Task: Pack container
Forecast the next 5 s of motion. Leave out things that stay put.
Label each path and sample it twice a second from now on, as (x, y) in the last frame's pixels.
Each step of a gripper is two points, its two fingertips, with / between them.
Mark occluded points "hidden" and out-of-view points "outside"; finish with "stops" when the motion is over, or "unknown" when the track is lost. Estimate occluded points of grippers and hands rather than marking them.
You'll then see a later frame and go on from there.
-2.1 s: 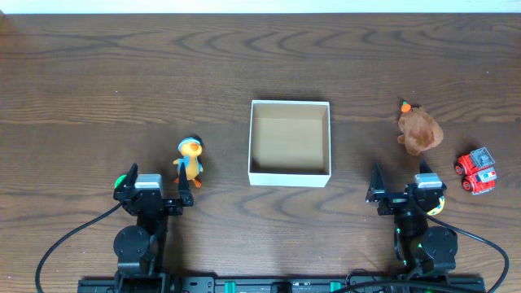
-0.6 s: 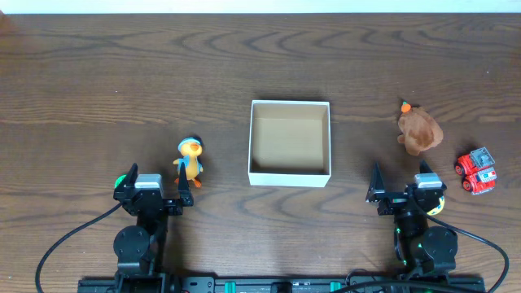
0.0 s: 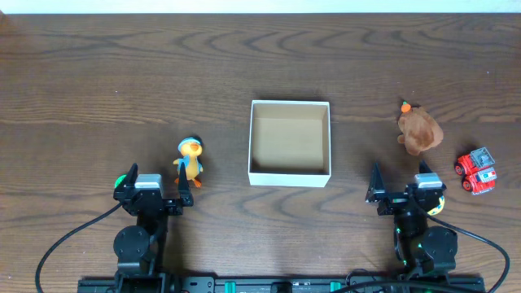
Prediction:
red toy fire truck: (476, 171) (476, 171) (476, 171) (476, 171) (476, 171) (476, 171) (476, 171) (473, 172) (471, 172) (472, 169) (452, 138)
robot's left gripper: (138, 166)/(181, 165) (139, 174)/(180, 168) (128, 169)/(173, 160) (130, 170)/(175, 160) stops
robot's right gripper: (374, 164)/(418, 162) (370, 164)/(411, 163) (407, 139)/(455, 145) (449, 133)/(502, 138) (469, 138)/(514, 144) (469, 150)/(511, 157) (454, 167)/(494, 174) (459, 167)/(490, 172) (466, 167)/(485, 170) (468, 164)/(485, 168) (479, 122)/(499, 128)

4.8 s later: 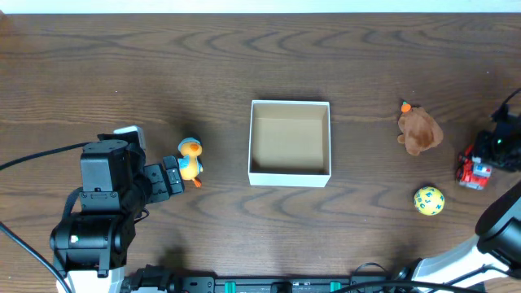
red toy fire truck: (475, 166) (417, 95) (310, 116) (304, 135) (309, 137) stops
brown capybara plush: (420, 129) (420, 129) (420, 129) (420, 129) (420, 129) (420, 129) (420, 129) (420, 132) (417, 119) (376, 87) (308, 101)
robot's right gripper: (475, 153)/(492, 159) (416, 80)/(437, 83) (304, 108)/(322, 109) (296, 128)/(312, 130) (294, 130)/(320, 133) (288, 106)/(329, 105) (430, 79)/(481, 87) (412, 125)/(445, 128) (419, 133)/(421, 134) (382, 76)/(384, 76) (296, 107)/(298, 108)

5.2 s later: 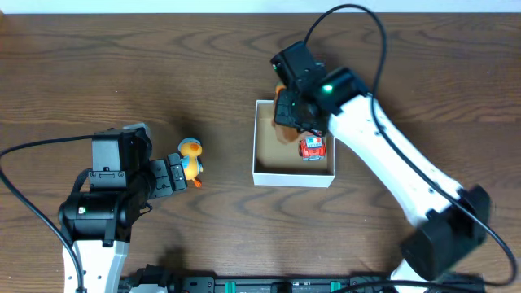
brown capybara plush: (287, 115) (284, 129) (282, 133) stops
yellow duck toy with blue cap: (190, 161) (190, 161) (190, 161) (190, 161) (190, 161) (190, 161) (190, 161) (191, 161) (198, 108) (253, 120) (269, 142)
robot's left gripper: (135, 175)/(179, 165) (135, 175)/(179, 165) (135, 175)/(179, 165) (135, 175)/(179, 165) (135, 176)/(179, 166) (157, 165)/(198, 159) (174, 171)/(210, 167) (188, 176)/(197, 176) (202, 130)/(203, 130) (259, 142)/(260, 143) (244, 144)/(281, 153)
robot's right gripper: (290, 116)/(292, 117) (286, 125)/(288, 126) (278, 129)/(292, 133) (273, 126)/(298, 131) (361, 72)/(404, 92) (449, 106)/(493, 134) (433, 120)/(475, 145) stops

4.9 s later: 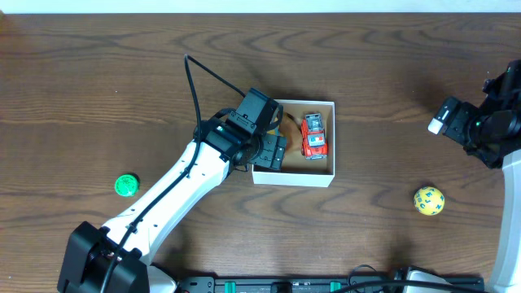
yellow ball with blue letters: (429, 201) (429, 201) (429, 201) (429, 201) (429, 201) (425, 200) (425, 200) (396, 120) (313, 142) (308, 156) (302, 163)
robot's left gripper: (245, 144)/(280, 152) (242, 142)/(281, 152) (130, 149)/(180, 139) (114, 161)/(161, 146) (140, 156)/(182, 146) (143, 157)/(184, 148) stops
robot's right gripper: (433, 120)/(474, 145) (433, 121)/(475, 144) (420, 147)/(464, 169) (414, 177)/(450, 202) (410, 187)/(444, 213) (414, 193)/(437, 210) (423, 199)/(428, 203) (380, 118)/(386, 119) (309, 145)/(314, 143) (300, 158)/(323, 149) (303, 147)/(334, 137)

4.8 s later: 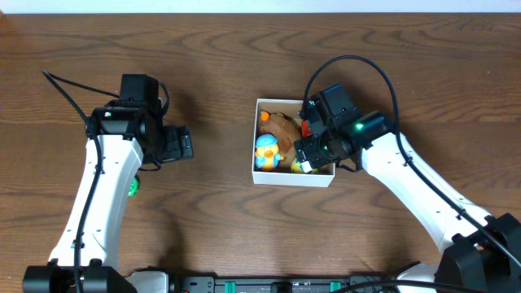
round green toy: (126, 186) (126, 186) (126, 186) (126, 186) (126, 186) (126, 186) (126, 186) (126, 186) (130, 183) (144, 154) (170, 131)
robot's left gripper: (143, 158)/(184, 150) (122, 160)/(165, 146) (81, 180)/(119, 154) (85, 177)/(122, 153) (105, 180)/(138, 158) (116, 189)/(147, 167) (117, 192)/(148, 171) (119, 192)/(144, 175) (123, 189)/(141, 178) (129, 191)/(144, 180) (175, 115)/(195, 112)
robot's right gripper: (297, 156)/(326, 145) (363, 124)/(406, 130) (416, 133)/(457, 153) stops

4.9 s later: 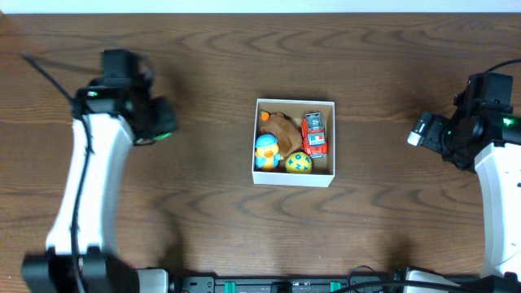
round green toy: (160, 128) (207, 142) (254, 156) (282, 164) stops
robot's left gripper: (153, 127)/(172, 121) (276, 129)/(295, 137) (280, 144)/(314, 163) (202, 106)/(246, 111) (128, 108)/(172, 97) (112, 131)/(162, 121) (122, 197)/(167, 186) stops
robot's right gripper: (414, 134)/(455, 154) (415, 134)/(455, 153) (414, 136)/(454, 155) (403, 133)/(444, 148) (373, 93)/(415, 99) (401, 110)/(449, 122) (402, 184)/(449, 195) (404, 185)/(451, 196) (402, 193)/(450, 203) (393, 163)/(441, 164) (379, 163)/(422, 163)

